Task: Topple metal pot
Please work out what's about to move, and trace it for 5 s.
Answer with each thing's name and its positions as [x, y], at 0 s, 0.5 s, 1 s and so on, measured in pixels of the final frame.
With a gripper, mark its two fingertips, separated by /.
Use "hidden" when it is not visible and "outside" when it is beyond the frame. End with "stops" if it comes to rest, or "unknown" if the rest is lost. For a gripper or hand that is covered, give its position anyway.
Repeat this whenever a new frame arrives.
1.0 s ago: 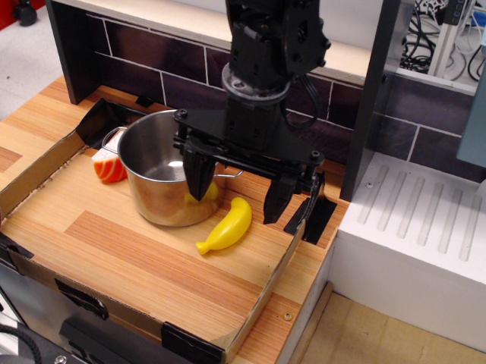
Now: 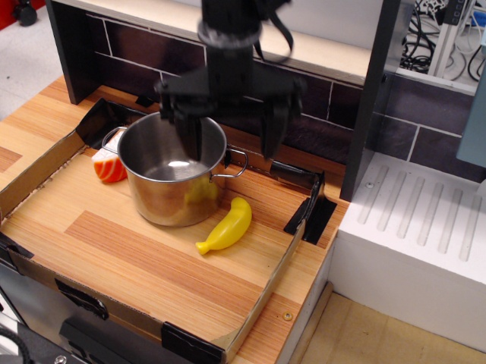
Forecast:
metal pot: [174, 168] [174, 168] [174, 168] [173, 169] [172, 169] [164, 166] [158, 165] [140, 161] [144, 165] [134, 193] [130, 213]
black robot gripper: [194, 160]/[269, 158] [184, 137]/[250, 125] [191, 149]/[252, 133] [202, 146]/[240, 135] [212, 143]/[229, 137] [203, 142]/[215, 138] [187, 141]/[197, 136] [158, 136]/[169, 131] [154, 155]/[165, 150] [140, 187]/[158, 179] [114, 214]/[169, 187]

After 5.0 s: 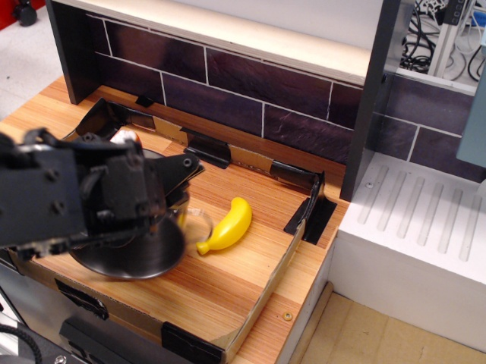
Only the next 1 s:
metal pot: [130, 213] [135, 212] [156, 206]
black robot gripper: [114, 214]/[169, 187] [109, 210]/[180, 163] [100, 116]/[172, 64]

